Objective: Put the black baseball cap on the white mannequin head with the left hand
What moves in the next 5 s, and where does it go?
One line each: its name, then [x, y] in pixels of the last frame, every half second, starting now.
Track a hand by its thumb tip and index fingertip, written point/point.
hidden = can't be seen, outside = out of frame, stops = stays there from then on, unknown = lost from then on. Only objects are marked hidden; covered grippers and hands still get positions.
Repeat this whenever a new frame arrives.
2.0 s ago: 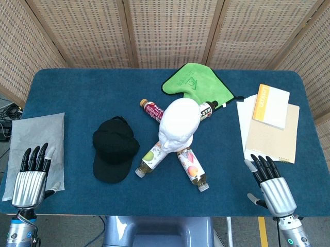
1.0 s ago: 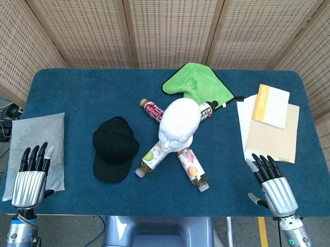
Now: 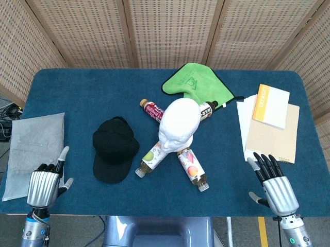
black baseball cap: [114, 149] [114, 149] [114, 149] [114, 149] [115, 148] [115, 145] [115, 141] [113, 138] [112, 136] [111, 133] [107, 125]
left robot hand: [72, 179]/[67, 148] [86, 179]/[89, 155] [94, 183]/[101, 162] [101, 182]/[109, 163] [104, 179]/[112, 161] [103, 170]/[107, 160] [100, 162]/[103, 155] [97, 156]/[98, 151] [95, 154]/[96, 149] [93, 150]/[93, 144] [87, 141]/[86, 135]

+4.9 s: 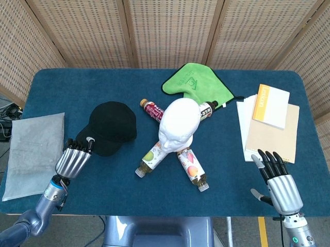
black baseball cap: [109, 128] [101, 112] [112, 87] [149, 74] [178, 83] [185, 93] [180, 102] [177, 110] [176, 113] [176, 117] [176, 120]
left robot hand: [89, 144]/[88, 138] [79, 128]/[78, 122] [86, 105]/[86, 99] [122, 91]/[122, 84] [152, 100]/[153, 93] [160, 110]/[161, 103] [155, 119]/[157, 113] [153, 126]/[154, 120] [154, 129]/[155, 123] [154, 133]/[155, 127] [154, 135]/[155, 130]
right robot hand: [252, 189]/[253, 155] [252, 189]/[253, 155] [253, 188]/[256, 154] [256, 187]/[260, 152] [258, 186]/[264, 150] [257, 187]/[263, 151] [257, 187]/[261, 152] stops

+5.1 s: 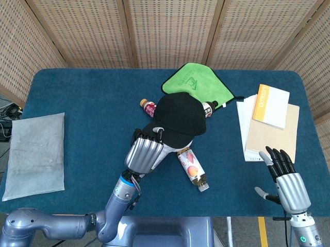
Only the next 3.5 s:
left robot hand: [154, 135]/[154, 130] [154, 134]/[154, 128] [156, 132]/[157, 126] [156, 134]/[156, 128] [160, 140]/[169, 123] [157, 147]/[170, 125] [140, 160]/[152, 131] [94, 162]/[98, 133]
right robot hand: [256, 188]/[260, 152] [256, 188]/[260, 152] [256, 188]/[260, 152] [255, 188]/[259, 152] [255, 188]/[259, 152] [255, 189]/[259, 154] [253, 192]/[255, 157] [253, 193]/[254, 158]

